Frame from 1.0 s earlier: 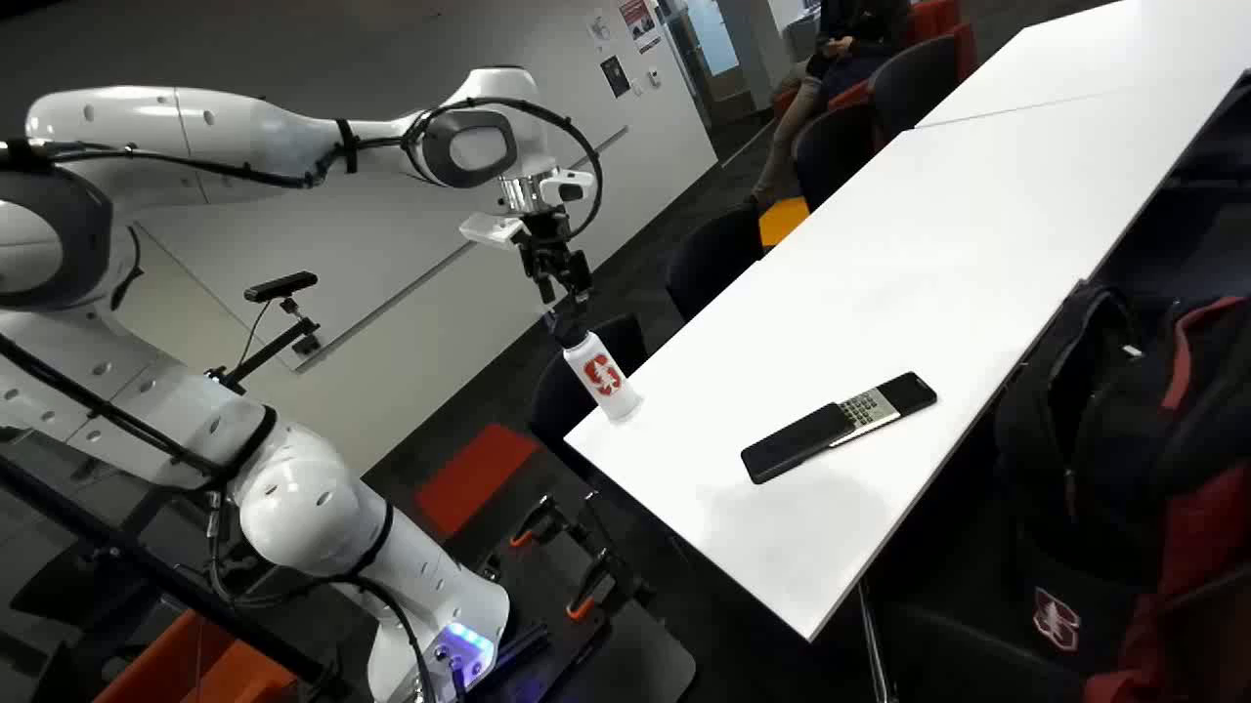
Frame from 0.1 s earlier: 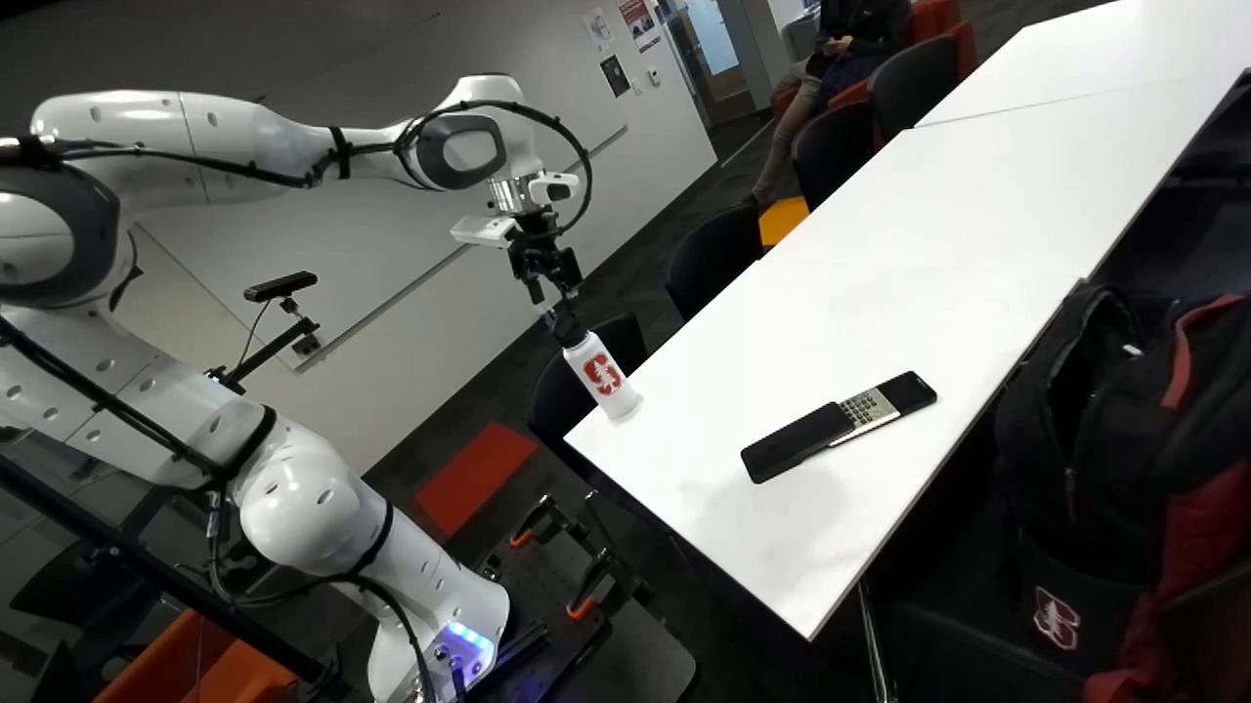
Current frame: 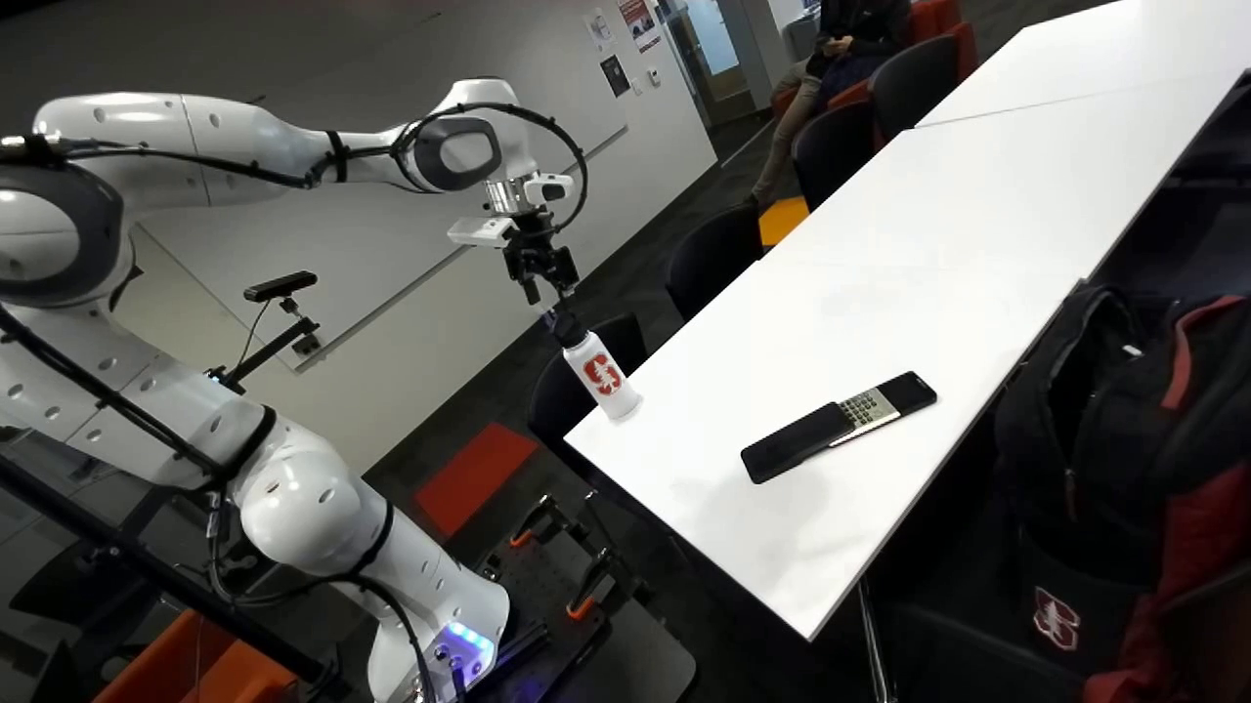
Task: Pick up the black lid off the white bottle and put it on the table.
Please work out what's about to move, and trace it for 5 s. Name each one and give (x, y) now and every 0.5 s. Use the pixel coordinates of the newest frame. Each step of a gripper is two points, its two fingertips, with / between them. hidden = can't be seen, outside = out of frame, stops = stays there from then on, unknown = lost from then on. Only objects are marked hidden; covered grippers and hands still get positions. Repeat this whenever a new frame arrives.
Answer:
black bottle lid: (567, 328) (567, 328) (567, 328) (567, 328) (567, 328) (567, 328) (567, 328) (567, 328) (565, 315) (563, 295) (607, 296)
gripper: (571, 308)/(538, 303) (550, 296)/(517, 305) (550, 296)/(518, 306) (550, 289)/(521, 295) (562, 292)/(537, 297) (572, 307)/(547, 312) (573, 320)/(555, 322) (568, 320)/(562, 321) (566, 313)/(561, 314) (561, 290)/(556, 290) (611, 270)/(606, 270)

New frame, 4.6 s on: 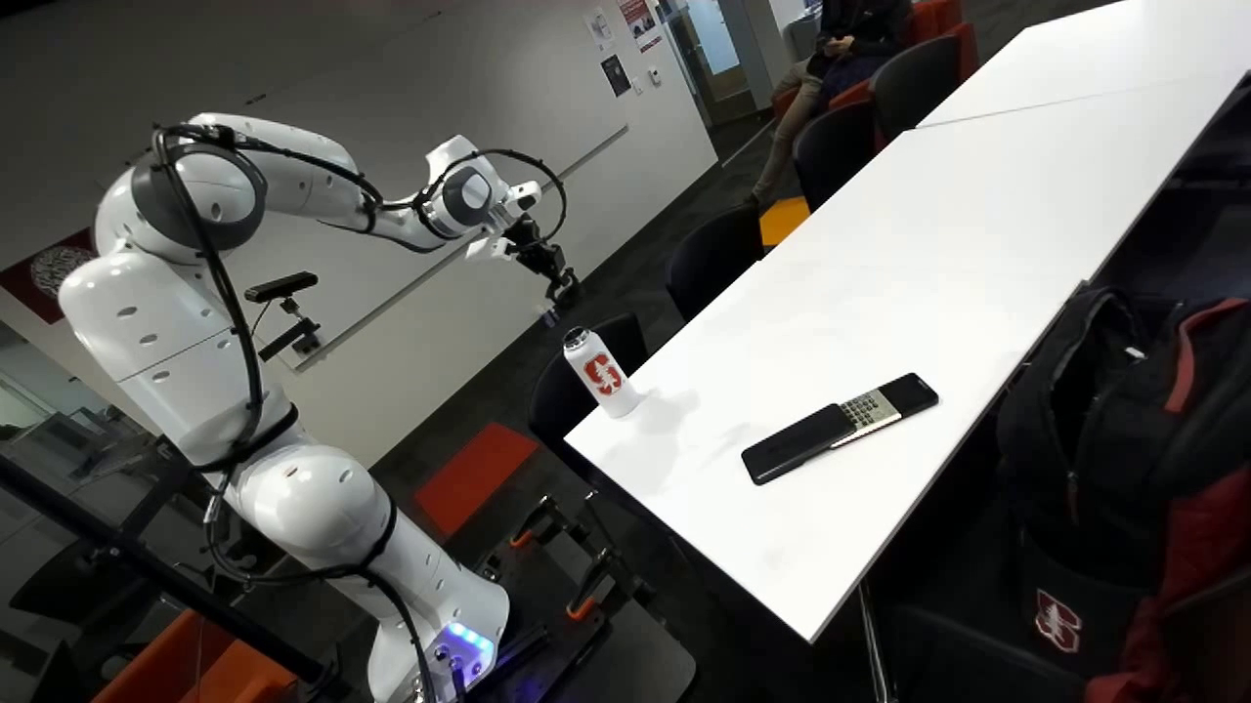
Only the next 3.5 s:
black bottle lid: (563, 291) (618, 297) (666, 317) (698, 350) (719, 368) (724, 377) (727, 398) (727, 398)
gripper: (566, 282)/(561, 282) (624, 273)/(618, 272) (672, 308)/(667, 305) (702, 345)/(698, 341) (724, 362)/(721, 359) (727, 364)/(723, 360) (729, 362)/(717, 349) (708, 326)/(686, 314)

